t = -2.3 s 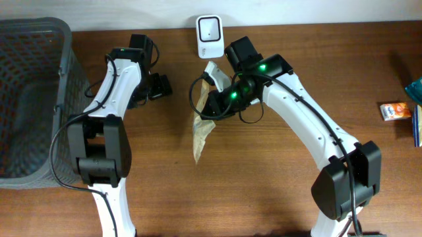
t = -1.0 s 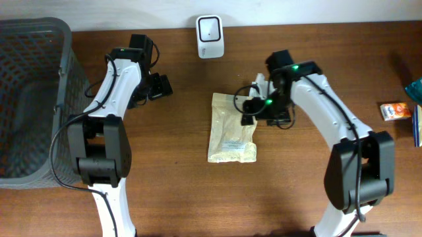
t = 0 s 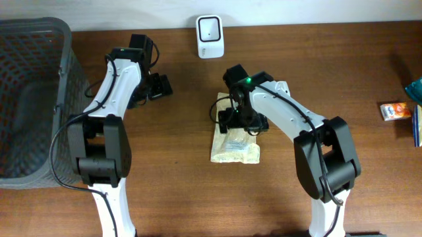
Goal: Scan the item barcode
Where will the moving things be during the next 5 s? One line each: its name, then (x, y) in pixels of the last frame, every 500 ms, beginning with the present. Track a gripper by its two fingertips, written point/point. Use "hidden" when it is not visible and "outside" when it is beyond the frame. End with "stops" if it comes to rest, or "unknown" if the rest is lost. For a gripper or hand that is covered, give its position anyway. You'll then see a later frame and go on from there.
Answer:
beige flat pouch: (236, 129) (236, 129) (237, 128) (232, 118) (224, 84) (222, 35) (215, 32) (247, 38) (344, 69) (372, 106) (400, 143)
robot's right gripper: (224, 132)/(253, 131) (226, 131)/(253, 136) (237, 131)/(244, 133) (239, 124)/(239, 124) (228, 89)/(229, 89) (229, 20)/(229, 20) (221, 26)/(221, 26) (252, 29)/(252, 29) (358, 69)/(358, 69) outside outside

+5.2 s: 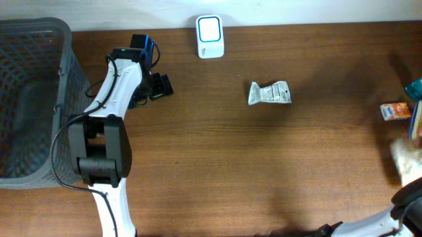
beige flat pouch: (411, 158) (408, 169) (408, 170) (406, 167) (404, 159) stops
robot's right gripper: outside outside outside outside (413, 180)/(413, 180) outside (300, 75)/(321, 88) (265, 91)/(293, 101) (261, 63)/(281, 79) (262, 83)/(274, 100) (266, 92)/(278, 108)

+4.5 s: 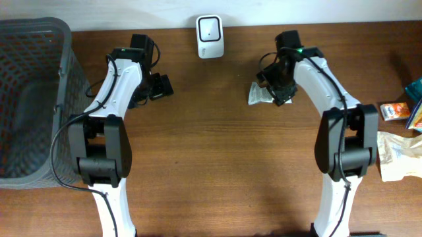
small sachet with white back and black-red front: (270, 93) (271, 96) (277, 103) (281, 108) (281, 108) (281, 109) (281, 109) (279, 110) (276, 110) (272, 111) (269, 112)
robot's right gripper: (262, 83)/(274, 100) (266, 92)/(278, 108) (273, 104)/(291, 115) (275, 106)/(289, 113) (270, 106)/(285, 112) (271, 102)/(294, 106) (259, 115)/(287, 108) (260, 108)/(285, 105) (265, 111)/(265, 111) (263, 112)/(263, 112) (269, 107)/(270, 107)

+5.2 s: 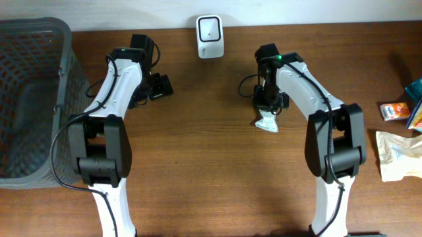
robot's right gripper: (266, 111)/(266, 111) (267, 115)/(267, 115) (265, 115)/(265, 115) (268, 119)/(268, 119) (265, 115)/(266, 115) (267, 120)/(268, 120) (250, 120)/(269, 116) (264, 119)/(271, 117) (266, 116)/(269, 115) (266, 111)/(266, 111) (251, 110)/(264, 109)

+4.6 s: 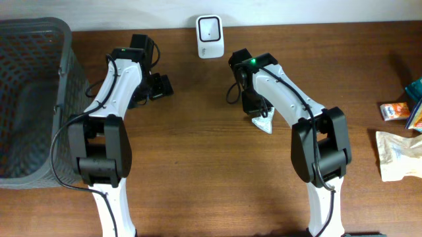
small sachet with white back and black-red front: (265, 114) (265, 114) (262, 113) (257, 111) (245, 113) (245, 113) (243, 113) (237, 112) (229, 112) (215, 128) (211, 130)
robot's right gripper: (265, 110)/(265, 110) (250, 109)/(265, 108) (259, 115)/(265, 114) (257, 111)/(258, 111) (231, 111)/(232, 111) (229, 114)/(256, 113) (235, 118)/(255, 117) (242, 118)/(251, 118) (226, 115)/(233, 116) (208, 133)/(214, 136) (241, 120)/(256, 129)

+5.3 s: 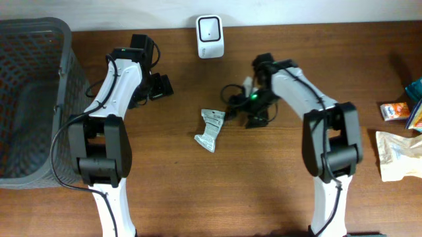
small sachet with white back and black-red front: (210, 130) (210, 130) (210, 130) (211, 125) (213, 120) (212, 118) (225, 108) (262, 109) (266, 107) stops
robot's right gripper: (224, 120)/(244, 126) (210, 130)/(236, 124) (186, 142)/(209, 122) (193, 144)/(214, 126) (211, 127)/(221, 121) (210, 124)/(217, 120) (216, 105)/(223, 105) (265, 119)/(272, 123) (277, 108)/(296, 117) (258, 95)/(279, 103) (259, 105)/(278, 113)

